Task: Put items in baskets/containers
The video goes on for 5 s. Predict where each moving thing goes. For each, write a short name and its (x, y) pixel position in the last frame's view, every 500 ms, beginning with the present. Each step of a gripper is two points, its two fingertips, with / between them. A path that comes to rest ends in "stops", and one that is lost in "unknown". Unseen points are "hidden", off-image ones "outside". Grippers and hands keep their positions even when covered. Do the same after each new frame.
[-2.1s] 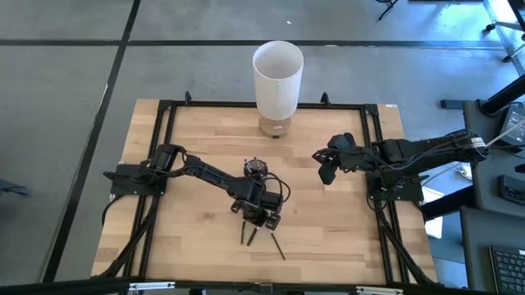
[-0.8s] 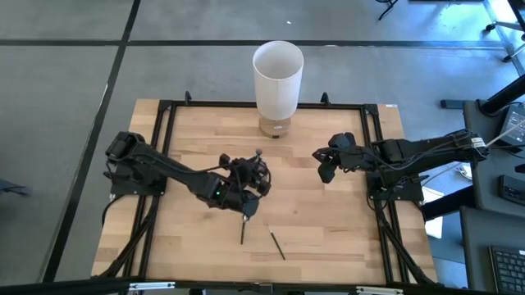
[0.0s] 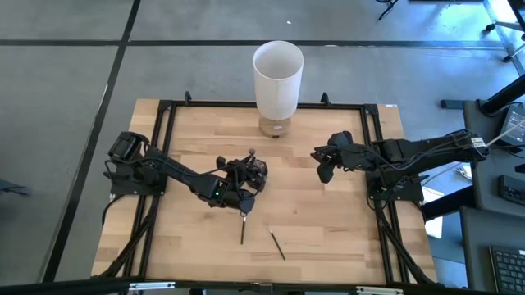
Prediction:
slim black makeup brush: (244, 228) (244, 228) (244, 228) hidden (244, 228) (244, 228) (244, 228) (239, 226) (238, 219) (267, 195) (268, 171)
robot's left gripper: (252, 155)/(255, 157) (253, 156)/(258, 159) (260, 161)/(266, 167) (250, 215)/(253, 221) (239, 220)/(244, 224) (243, 211)/(248, 215) (244, 216)/(249, 220) (234, 217)/(236, 219) (238, 215)/(239, 217) (269, 189)/(270, 190) (271, 161)/(272, 162)

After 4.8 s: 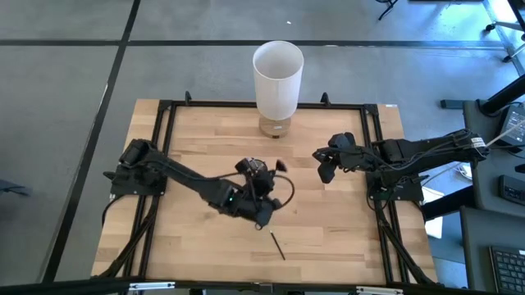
slim black makeup brush: (270, 176) (266, 163) (267, 166) (265, 166) (262, 166) stops
long thin makeup brush: (276, 243) (276, 243) (276, 243) (276, 243) (276, 243) (276, 243) (276, 243) (276, 243) (278, 242) (281, 239) (276, 215)
robot's left gripper: (273, 171)/(274, 172) (269, 157)/(270, 158) (274, 161)/(275, 162) (272, 160)/(274, 162) (268, 161)/(273, 166) (267, 203)/(268, 210) (251, 211)/(252, 218) (230, 182)/(233, 187) (222, 177)/(225, 181) (219, 187)/(222, 191) (218, 190)/(221, 194)
robot's right gripper: (313, 156)/(317, 151) (313, 156)/(317, 151) (313, 156)/(317, 151) (313, 156)/(317, 151) (313, 156)/(317, 151) (313, 156)/(316, 151) (302, 170)/(306, 166) (281, 214)/(285, 209) (266, 235)/(269, 230) (276, 234)/(279, 228) (280, 231)/(280, 230)

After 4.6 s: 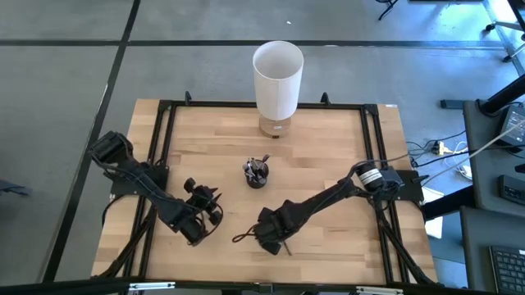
long thin makeup brush: (282, 238) (275, 209) (267, 179) (262, 175) (256, 171) (251, 176) (247, 190) (247, 190) (247, 190) (246, 193) (246, 197)
robot's left gripper: (218, 189)/(222, 193) (218, 190)/(221, 194) (218, 189)/(222, 193) (218, 190)/(221, 194) (203, 185)/(206, 189) (210, 189)/(213, 193) (224, 187)/(226, 192) (240, 191)/(241, 198) (238, 192)/(239, 196) (234, 196)/(234, 196) (229, 193)/(229, 193)
robot's right gripper: (278, 234)/(280, 229) (277, 229)/(278, 228) (264, 172)/(264, 172) (248, 217)/(247, 214) (236, 202)/(233, 194) (235, 201)/(234, 195) (267, 189)/(268, 185) (285, 188)/(286, 184) (300, 184)/(301, 180) stops

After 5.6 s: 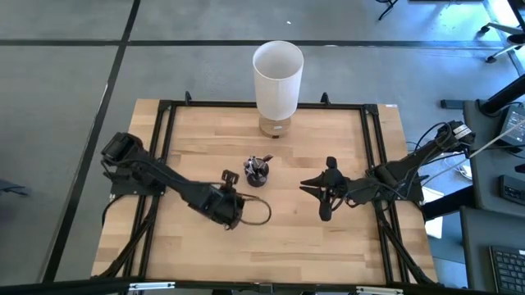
long thin makeup brush: (245, 198) (243, 196) (242, 195) (242, 195) (250, 191) (258, 188) (256, 176) (251, 163) (252, 163) (254, 166) (255, 168)
robot's left gripper: (236, 192)/(236, 192) (238, 188)/(238, 191) (232, 188)/(231, 193) (233, 193)/(233, 196) (235, 195)/(235, 195) (252, 190)/(252, 191) (250, 153)/(249, 153) (248, 151)/(247, 151) (251, 158)/(248, 159) (250, 152)/(245, 154) (243, 171)/(243, 177)

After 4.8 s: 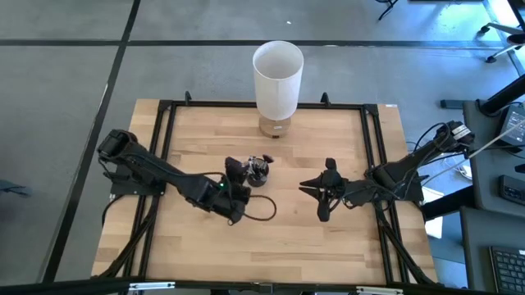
robot's left gripper: (248, 167)/(247, 173) (232, 171)/(233, 175) (224, 155)/(225, 159) (217, 146)/(218, 150) (211, 139)/(212, 142) (212, 141)/(213, 142) (212, 144)/(212, 145) (207, 138)/(207, 138) (208, 142)/(208, 142) (209, 151)/(209, 151) (210, 157)/(211, 157)
robot's right gripper: (299, 188)/(300, 185) (271, 212)/(270, 207) (287, 180)/(287, 177) (323, 160)/(323, 160) (336, 162)/(336, 162) (331, 164)/(331, 164) (327, 165)/(327, 164) (325, 166)/(325, 166) (327, 158)/(327, 158) (329, 157)/(329, 156) (326, 161)/(326, 161)

